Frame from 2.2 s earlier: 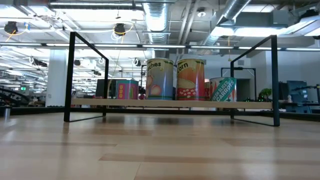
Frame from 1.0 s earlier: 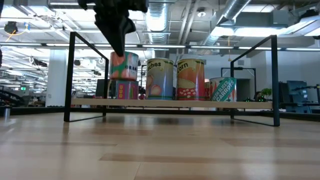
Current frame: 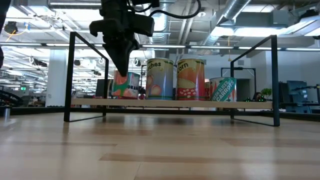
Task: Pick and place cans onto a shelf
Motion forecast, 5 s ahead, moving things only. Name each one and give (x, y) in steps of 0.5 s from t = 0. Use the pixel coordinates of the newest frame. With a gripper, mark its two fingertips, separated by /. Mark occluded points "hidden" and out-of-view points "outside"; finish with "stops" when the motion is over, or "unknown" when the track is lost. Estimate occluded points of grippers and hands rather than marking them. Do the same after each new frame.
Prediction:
robot's left gripper: (125, 75)/(125, 75) (124, 77)/(124, 77) (123, 78)/(122, 77) (120, 78)/(119, 78) (118, 78)/(117, 78) (120, 73)/(120, 73) (124, 50)/(123, 49) (109, 9)/(108, 7) outside (81, 6)/(81, 6) (86, 24)/(86, 24)
robot's right gripper: outside outside outside outside outside outside outside outside outside outside (251, 7)/(251, 7)

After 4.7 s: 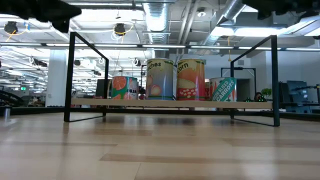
robot's left gripper: (80, 11)/(80, 11) (89, 30)/(89, 30) (91, 42)/(91, 42) (87, 47)/(87, 47) (88, 53)/(88, 53) stops
robot's right gripper: outside (257, 11)/(257, 11) (257, 16)/(257, 16) (251, 33)/(251, 33) (247, 46)/(247, 46) (245, 50)/(245, 51) stops

